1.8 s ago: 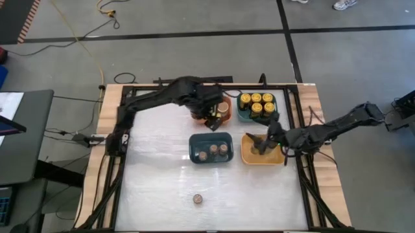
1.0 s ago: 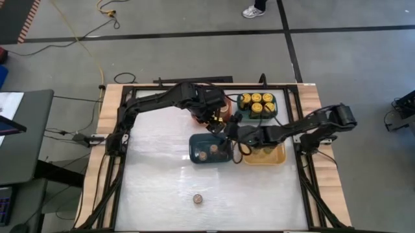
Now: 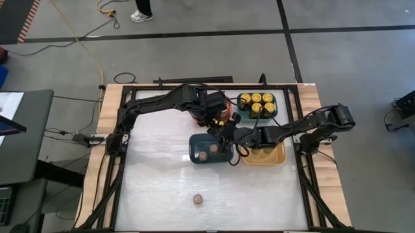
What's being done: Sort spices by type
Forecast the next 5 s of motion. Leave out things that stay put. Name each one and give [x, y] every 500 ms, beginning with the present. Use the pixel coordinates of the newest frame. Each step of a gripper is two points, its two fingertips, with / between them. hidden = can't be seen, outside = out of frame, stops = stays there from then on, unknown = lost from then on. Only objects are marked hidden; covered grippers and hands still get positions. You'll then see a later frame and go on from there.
yellow-lidded spice jar: [221, 126] [224, 127] [261, 124] [251, 117] [241, 110] [231, 106] [226, 107] [226, 107] [226, 107] [226, 110] [226, 112]
robot's left gripper: [209, 124]/[215, 131] [202, 115]/[210, 125] [177, 95]/[185, 107] [209, 95]/[211, 107] [227, 110]/[229, 121] [229, 109]/[230, 121] [229, 112]/[229, 121] [229, 113]/[229, 121] [229, 113]/[229, 122] [229, 111]/[229, 121] [225, 111]/[226, 121]
robot's right gripper: [210, 133]/[214, 125] [220, 134]/[224, 125] [254, 130]/[260, 124] [241, 121]/[244, 114] [229, 116]/[231, 108] [222, 114]/[225, 105] [218, 115]/[220, 106] [218, 116]/[220, 107] [218, 117]/[220, 108] [222, 115]/[226, 105] [235, 117]/[239, 103]

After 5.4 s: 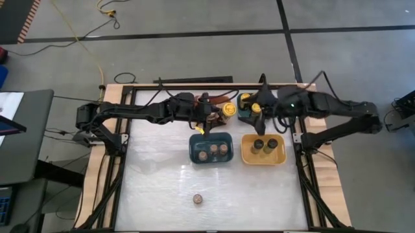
yellow-lidded spice jar: [226, 114] [225, 116] [224, 117] [223, 119] [223, 120] [223, 121] [228, 120] [238, 114] [246, 107] stops
robot's left gripper: [225, 112]/[226, 122] [225, 116]/[225, 126] [225, 117]/[225, 127] [225, 118]/[225, 128] [224, 118]/[224, 129] [224, 119]/[224, 132] [215, 106]/[216, 120] [191, 103]/[195, 116] [181, 98]/[185, 111] stops
robot's right gripper: [238, 118]/[242, 101] [234, 117]/[235, 97] [228, 124]/[225, 105] [227, 128]/[223, 111] [226, 126]/[224, 114] [227, 127]/[225, 115] [232, 123]/[232, 112] [238, 117]/[240, 105] [245, 111]/[251, 103] [245, 107]/[251, 101] [243, 111]/[250, 105]

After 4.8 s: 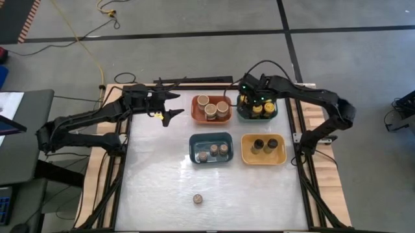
robot's left gripper: [181, 96]/[184, 109] [181, 96]/[184, 109] [181, 96]/[184, 109] [181, 96]/[184, 109] [181, 96]/[184, 109] [181, 98]/[185, 109] [186, 115]/[192, 127] [196, 146]/[205, 157] [195, 174]/[208, 182] [193, 190]/[205, 197] [193, 195]/[206, 202]
robot's right gripper: [243, 108]/[249, 102] [241, 115]/[248, 109] [240, 115]/[248, 109] [239, 115]/[247, 108] [238, 113]/[251, 105] [241, 115]/[254, 108] [248, 147]/[259, 134] [261, 171]/[271, 156] [263, 176]/[274, 161] stops

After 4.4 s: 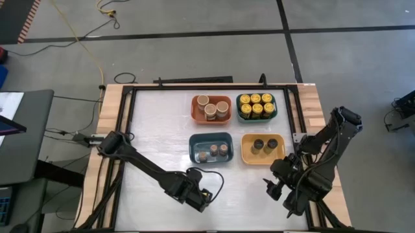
robot's left gripper: [191, 188]/[204, 194] [193, 194]/[206, 201] [195, 196]/[207, 204] [194, 195]/[206, 203] [196, 197]/[203, 202] [197, 196]/[204, 201] [209, 171]/[215, 178] [206, 141]/[211, 148] [200, 140]/[204, 147] [201, 143]/[206, 150] [202, 144]/[207, 150]
robot's right gripper: [264, 178]/[274, 164] [263, 179]/[274, 164] [263, 179]/[273, 165] [263, 179]/[273, 165] [263, 179]/[273, 165] [263, 179]/[273, 165] [263, 179]/[273, 164] [259, 173]/[271, 160] [256, 167]/[269, 156] stops

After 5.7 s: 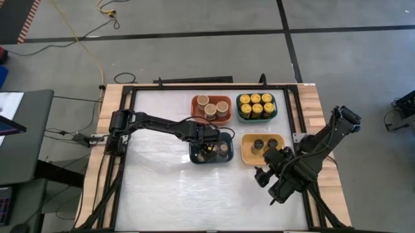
robot's left gripper: [201, 143]/[208, 151] [203, 138]/[210, 146] [195, 136]/[196, 149] [190, 149]/[187, 162] [173, 138]/[171, 151] [162, 139]/[158, 152] [163, 143]/[158, 155] [164, 140]/[161, 152] stops
robot's right gripper: [255, 166]/[268, 155] [255, 166]/[268, 155] [255, 166]/[268, 155] [255, 166]/[268, 155] [255, 167]/[268, 155] [255, 166]/[268, 155] [255, 167]/[268, 155] [255, 167]/[268, 155] [254, 167]/[267, 155] [251, 155]/[261, 145] [250, 136]/[254, 133]

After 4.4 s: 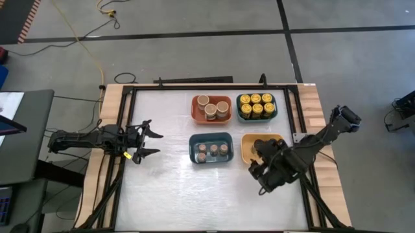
robot's right gripper: [251, 159]/[263, 148] [251, 142]/[256, 137] [242, 123]/[242, 123] [219, 131]/[219, 131] [246, 131]/[246, 131] [259, 133]/[259, 133] [262, 140]/[262, 140] [263, 145]/[263, 145] [262, 142]/[262, 142] stops

